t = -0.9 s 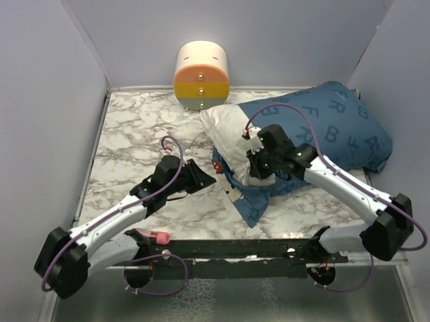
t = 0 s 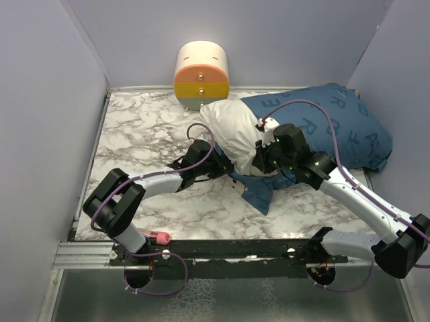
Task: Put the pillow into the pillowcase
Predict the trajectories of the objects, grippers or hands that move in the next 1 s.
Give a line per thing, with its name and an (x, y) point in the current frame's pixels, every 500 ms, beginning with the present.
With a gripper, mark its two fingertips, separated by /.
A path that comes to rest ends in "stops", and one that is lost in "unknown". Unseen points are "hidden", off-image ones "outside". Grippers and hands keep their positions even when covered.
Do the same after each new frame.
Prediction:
robot's left gripper: (233, 169)/(233, 168) (237, 173)/(247, 166) (244, 172)/(256, 165)

